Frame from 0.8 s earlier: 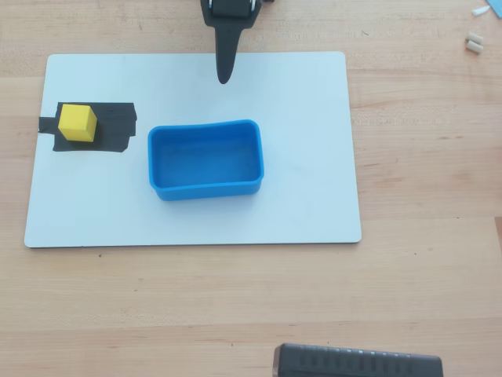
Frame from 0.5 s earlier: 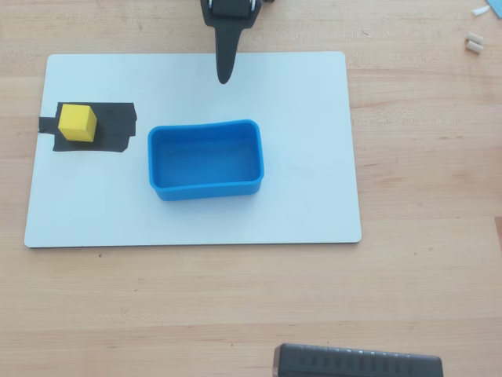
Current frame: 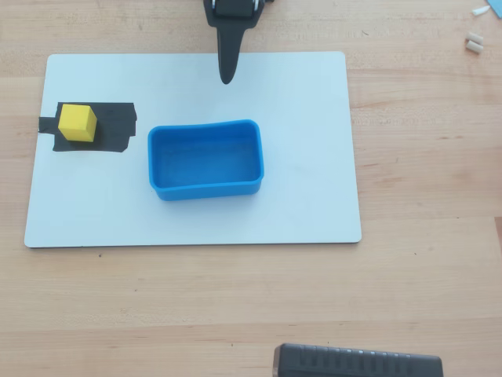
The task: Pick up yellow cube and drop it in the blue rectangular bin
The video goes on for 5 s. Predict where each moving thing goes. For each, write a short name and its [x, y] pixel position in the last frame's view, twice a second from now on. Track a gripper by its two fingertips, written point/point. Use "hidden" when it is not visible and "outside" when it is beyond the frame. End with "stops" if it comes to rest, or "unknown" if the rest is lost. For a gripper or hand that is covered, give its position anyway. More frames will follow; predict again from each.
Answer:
yellow cube: [78, 123] [78, 123] [78, 123] [78, 123] [78, 123] [78, 121] [81, 112] [103, 102] [156, 104] [200, 131] [214, 157]
gripper: [226, 84]/[226, 84] [203, 73]/[203, 73] [111, 96]/[111, 96] [79, 109]/[79, 109] [73, 103]/[71, 120] [76, 95]/[69, 142] [86, 103]/[83, 124] [105, 90]/[101, 113] [174, 97]/[172, 118] [201, 131]/[203, 148] [210, 128]/[214, 152]

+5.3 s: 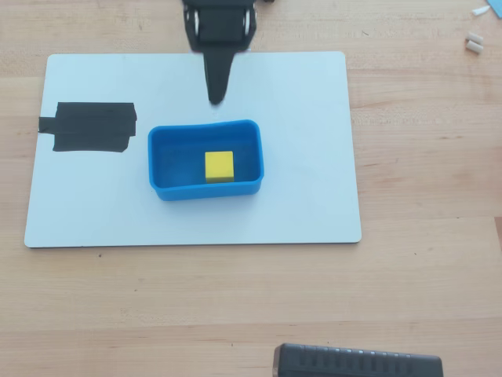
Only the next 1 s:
gripper: [215, 96]/[216, 101] [237, 86]/[237, 86] [239, 90]/[239, 90]

